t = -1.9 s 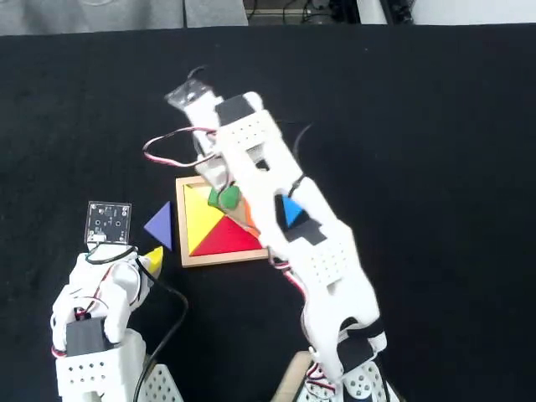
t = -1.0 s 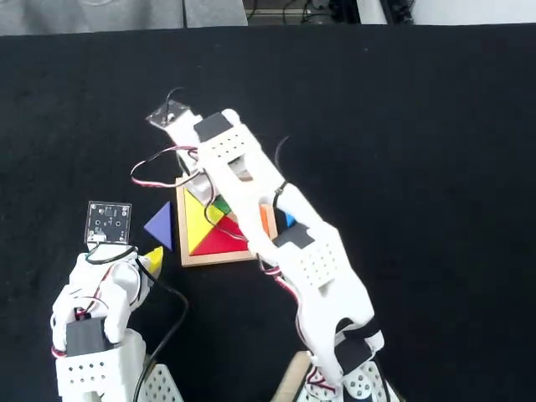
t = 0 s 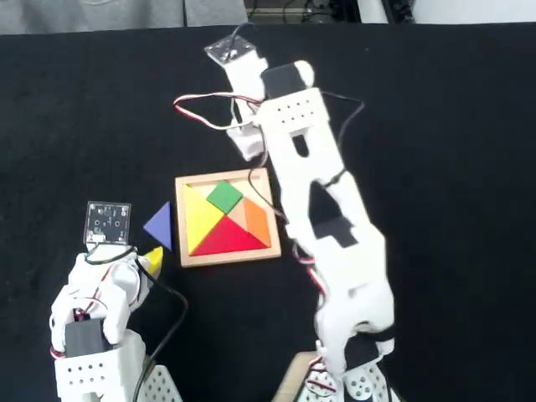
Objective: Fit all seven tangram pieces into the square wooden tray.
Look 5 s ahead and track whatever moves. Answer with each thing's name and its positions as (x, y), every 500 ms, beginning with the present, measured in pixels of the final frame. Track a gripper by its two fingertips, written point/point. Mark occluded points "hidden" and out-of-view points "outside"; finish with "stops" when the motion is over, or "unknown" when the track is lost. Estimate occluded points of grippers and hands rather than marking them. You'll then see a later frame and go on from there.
small blue triangle: hidden (291, 209) (291, 209) (291, 209) (291, 209) (297, 208) (311, 213) (322, 217) (322, 217) hidden hidden
right gripper: (261, 174)/(281, 164) (279, 185)/(298, 177) (316, 200)/(334, 193) (294, 204)/(313, 195) (282, 205)/(302, 195) (291, 206)/(311, 196) (322, 206)/(341, 197) (345, 213)/(363, 203) (334, 237)/(349, 221) (319, 227)/(333, 210) (321, 221)/(334, 203)

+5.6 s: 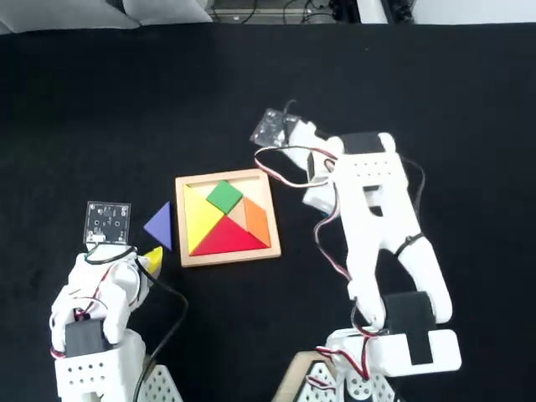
small blue triangle: hidden hidden (323, 204) (323, 204) (323, 204) (323, 204) (323, 205) (325, 195) (317, 162) (264, 169) (218, 176)
right gripper: (323, 214)/(336, 194) (327, 216)/(335, 194) (330, 219)/(333, 194) (326, 218)/(329, 191) (325, 217)/(328, 191) (325, 216)/(327, 192) (325, 215)/(327, 195) (327, 203)/(329, 186) (320, 172)/(321, 153) (268, 178)/(266, 159) (223, 185)/(219, 166)

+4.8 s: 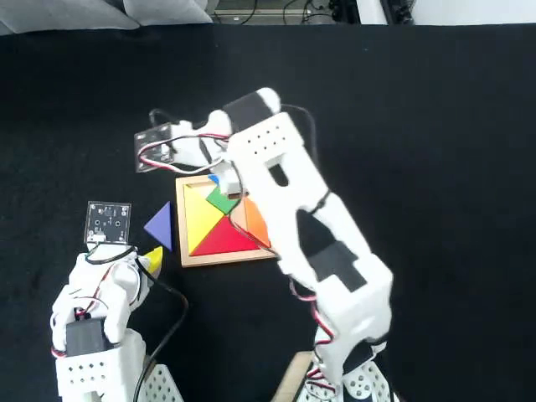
small blue triangle: (225, 179) (207, 172) (203, 177) hidden hidden hidden (204, 187) stops
right gripper: (230, 188)/(227, 169) (212, 180)/(208, 162) (209, 186)/(204, 169) (204, 195)/(199, 179) (205, 193)/(201, 177) (209, 191)/(205, 175) (208, 194)/(205, 178) (208, 186)/(204, 169) (219, 167)/(220, 150) (270, 136)/(293, 122) (348, 144)/(389, 132)

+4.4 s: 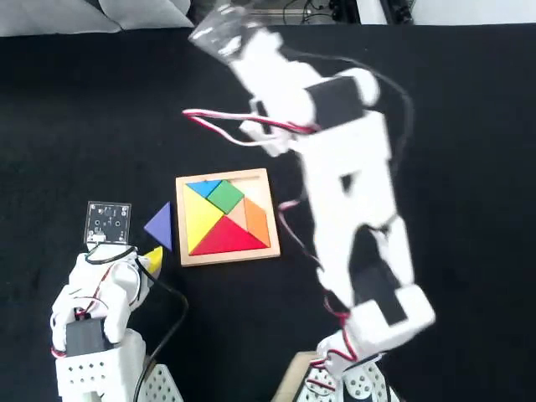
left gripper: (157, 249)/(162, 247) (157, 249)/(162, 247) (157, 249)/(162, 247) (157, 249)/(162, 247) (157, 248)/(161, 246) (153, 245)/(161, 241) (151, 245)/(171, 239) (152, 233)/(180, 219) (152, 239)/(178, 232) (124, 228)/(149, 218) (137, 230)/(167, 222)
right gripper: (254, 134)/(274, 120) (333, 142)/(369, 130) (347, 165)/(405, 152) (331, 186)/(381, 169) (328, 192)/(370, 178) stops

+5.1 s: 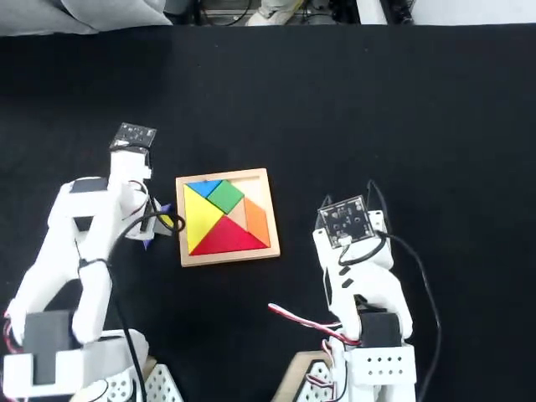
purple triangle: (152, 223) (142, 216) (139, 213) (139, 213) (139, 213) (139, 213) (140, 213) (143, 212) (148, 212) (152, 209) (152, 207)
left gripper: (142, 232)/(173, 224) (114, 229)/(140, 222) (102, 216)/(130, 198) (117, 223)/(153, 187) (126, 231)/(148, 195) (128, 230)/(146, 196) (129, 226)/(144, 197) (128, 220)/(142, 197) (138, 222)/(159, 196) (145, 222)/(168, 194) (147, 220)/(168, 194)

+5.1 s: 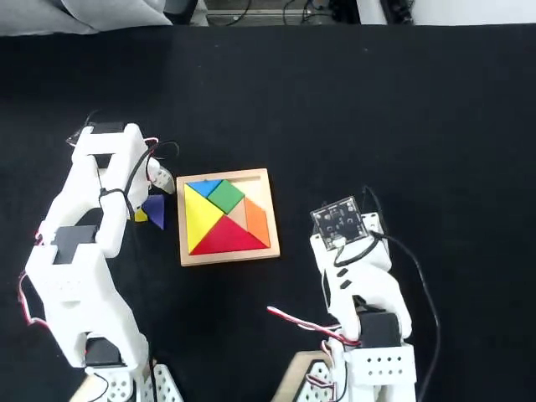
purple triangle: (152, 207) (154, 204) (143, 206) (192, 192) (241, 190) (257, 189) (258, 187) (262, 186) (266, 186) (265, 188) (260, 191)
left gripper: (147, 219)/(167, 193) (148, 215)/(162, 192) (137, 218)/(152, 194) (183, 200)/(204, 180) (231, 197)/(253, 179) (249, 195)/(268, 176) (251, 189)/(278, 167) (257, 183)/(295, 154) (262, 177)/(312, 142) (260, 175)/(309, 140) (253, 178)/(291, 147)
right gripper: (324, 202)/(365, 186) (323, 202)/(364, 185) (323, 202)/(364, 185) (352, 195)/(398, 186) (387, 188)/(433, 192) (393, 187)/(439, 193) stops

